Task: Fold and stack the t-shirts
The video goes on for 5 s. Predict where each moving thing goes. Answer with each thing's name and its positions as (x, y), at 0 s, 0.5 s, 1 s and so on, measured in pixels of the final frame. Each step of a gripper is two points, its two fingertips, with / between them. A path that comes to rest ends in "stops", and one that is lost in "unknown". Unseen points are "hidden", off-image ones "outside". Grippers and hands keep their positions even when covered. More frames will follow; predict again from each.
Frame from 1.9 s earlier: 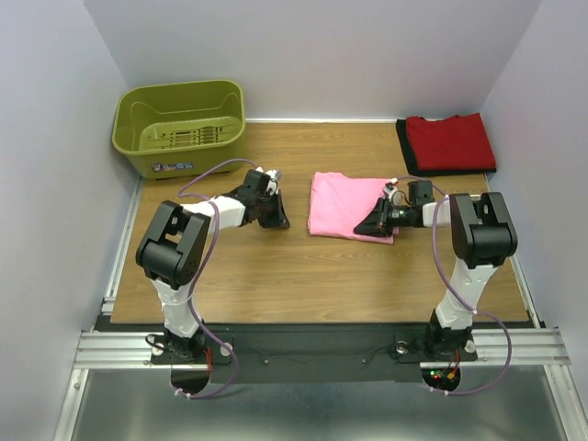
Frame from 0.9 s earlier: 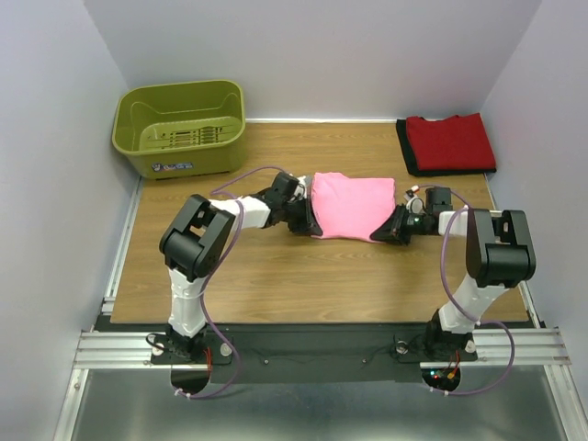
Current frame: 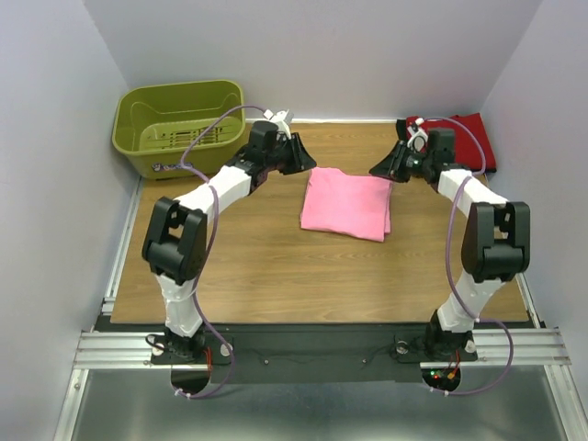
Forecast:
pink folded t-shirt: (345, 204) (345, 203) (309, 217) (302, 220) (302, 220) (302, 220) (302, 220) (302, 220) (322, 205) (346, 188) (370, 170)
left gripper: (313, 168)/(316, 164) (315, 187)/(318, 184) (269, 200)/(272, 197) (312, 220)/(316, 190) (347, 263)/(367, 235) (348, 270)/(366, 250) (343, 267)/(353, 252) (343, 258)/(350, 248) (302, 231)/(321, 223) (250, 199)/(286, 193) (199, 167)/(251, 163)
right gripper: (369, 171)/(371, 175) (374, 187)/(376, 191) (336, 197)/(339, 201) (363, 188)/(384, 196) (383, 210)/(406, 225) (382, 216)/(403, 236) (375, 217)/(393, 239) (334, 212)/(353, 231) (342, 190)/(357, 202) (363, 163)/(372, 169) (383, 136)/(387, 136)

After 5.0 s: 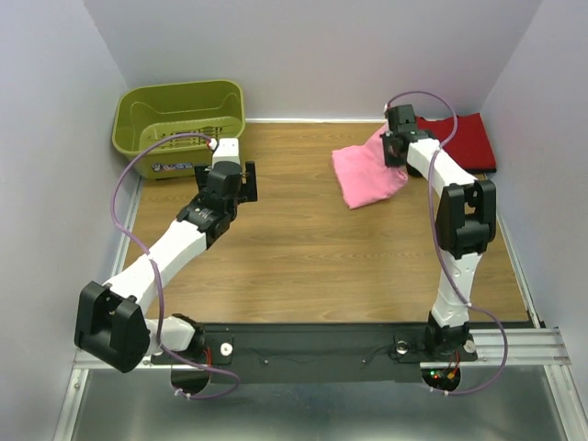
pink folded t-shirt: (370, 170) (387, 155) (403, 140) (413, 129) (427, 120) (436, 130) (442, 134) stops
left gripper: (198, 167)/(251, 163) (200, 169)/(252, 164) (201, 170)/(252, 166) (202, 171)/(253, 166) (202, 172)/(253, 167) (204, 173)/(254, 169) (205, 174)/(255, 170) (184, 170)/(238, 161) (168, 180)/(216, 177) (165, 202)/(199, 214) (163, 224)/(181, 252)
right gripper: (383, 136)/(387, 136) (397, 115)/(401, 115) (411, 94)/(415, 94) (419, 76)/(424, 76) (435, 68)/(440, 68) (441, 96)/(445, 96) (444, 105)/(471, 106) (476, 91)/(529, 103) (487, 114)/(539, 122) (472, 167)/(507, 156) (457, 220)/(474, 191)

